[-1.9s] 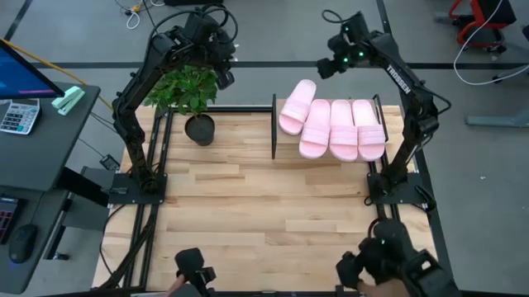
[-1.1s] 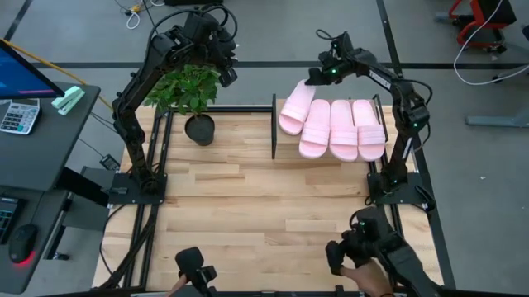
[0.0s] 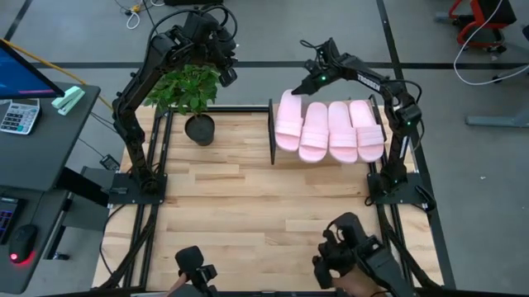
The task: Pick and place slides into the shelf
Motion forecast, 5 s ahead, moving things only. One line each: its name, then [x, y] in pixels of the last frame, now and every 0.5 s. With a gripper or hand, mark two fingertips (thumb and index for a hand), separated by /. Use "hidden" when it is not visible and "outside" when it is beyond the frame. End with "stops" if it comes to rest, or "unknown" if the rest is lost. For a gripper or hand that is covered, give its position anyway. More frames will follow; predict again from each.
pink slide sandal: [288, 120] [285, 122] [286, 122] [286, 123] [286, 123] [286, 123] [285, 123] [281, 122] stops
pink slide sandal: [314, 132] [312, 133] [312, 133] [312, 133] [312, 133] [312, 133] [311, 132] [307, 132] [304, 131] stops
pink slide sandal: [341, 132] [340, 133] [340, 133] [340, 133] [340, 133] [340, 133] [338, 132] [335, 131] [333, 129] stops
hand on the right: [331, 280]/[342, 264] [321, 286]/[331, 270] [319, 288]/[329, 272] [329, 290]/[339, 273] [354, 292]/[362, 277] [357, 292]/[364, 279] [352, 292]/[360, 280] [344, 290]/[353, 279] [338, 290]/[347, 279] [337, 291]/[346, 279] [341, 287]/[351, 276]
robot's right gripper: [291, 92]/[292, 92] [283, 94]/[284, 92] [280, 97]/[282, 93] [286, 86]/[290, 81] [313, 96]/[317, 92] [312, 107]/[315, 103] [310, 105]/[310, 104] [304, 102]/[304, 102] [297, 100]/[297, 100] [296, 99]/[297, 98] [297, 93]/[300, 88]

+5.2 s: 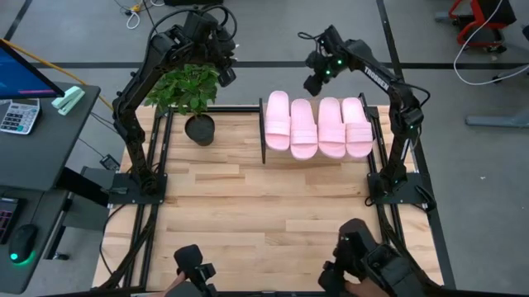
hand on the left: [194, 286]/[183, 272] [193, 287]/[183, 273] [193, 287]/[183, 273] [193, 287]/[183, 273] [193, 288]/[182, 274] [193, 288]/[181, 275] [196, 290]/[186, 278] outside outside outside [206, 287]/[199, 273]
hand on the right: [345, 285]/[355, 273] [364, 293]/[372, 280] outside outside outside outside outside outside outside outside outside
robot's left gripper: [233, 55]/[236, 61] [232, 56]/[235, 62] [232, 56]/[235, 62] [232, 56]/[235, 62] [232, 58]/[234, 64] [231, 59]/[234, 64] [234, 60]/[236, 66] [240, 65]/[241, 70] [242, 66]/[243, 70] [243, 66]/[243, 68] [246, 53]/[246, 54]
robot's right gripper: [303, 88]/[307, 84] [329, 91]/[336, 87] [339, 96]/[346, 91] [338, 96]/[345, 92] [339, 102]/[345, 98] [334, 102]/[340, 98] [331, 91]/[337, 87] [311, 94]/[316, 89] [286, 125]/[290, 118] [280, 161]/[283, 155] [314, 169]/[314, 168]

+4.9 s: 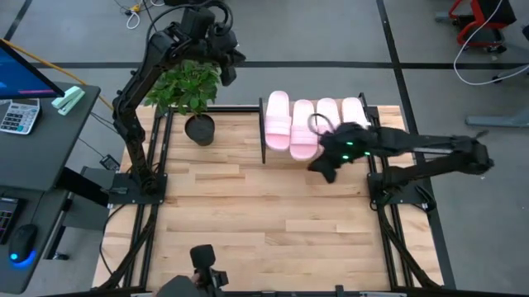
hand on the left: [203, 289]/[197, 275] [218, 286]/[215, 271] [237, 289]/[240, 276] [249, 293]/[255, 281] [250, 294]/[255, 282] [249, 294]/[255, 282] [249, 294]/[254, 282] [249, 294]/[254, 283] [250, 295]/[255, 284] outside outside
robot's left gripper: [244, 59]/[245, 60] [252, 41]/[253, 42] [276, 50]/[276, 51] [284, 54]/[284, 55] [284, 53]/[284, 54] [284, 54]/[284, 54] [283, 53]/[283, 53] [283, 53]/[283, 53] [286, 56]/[286, 56] [305, 99]/[306, 99] [290, 102]/[290, 102]
robot's right gripper: [304, 168]/[306, 165] [334, 172]/[334, 172] [342, 174]/[342, 174] [346, 169]/[346, 169] [335, 169]/[335, 169] [339, 176]/[339, 176] [339, 177]/[339, 177] [335, 187]/[335, 187] [329, 185]/[328, 185] stops

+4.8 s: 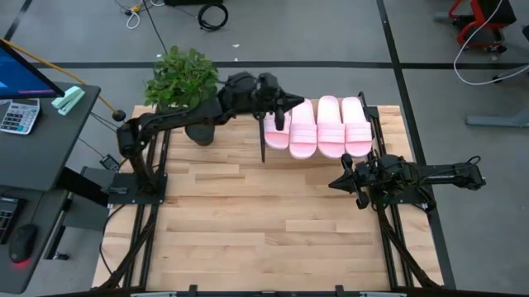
robot's left gripper: [306, 100]/[306, 100] [259, 107]/[259, 107] [213, 123]/[213, 123] [194, 126]/[194, 126] [192, 128]/[192, 128] [201, 149]/[201, 149] [211, 174]/[211, 174] [206, 172]/[206, 172] stops

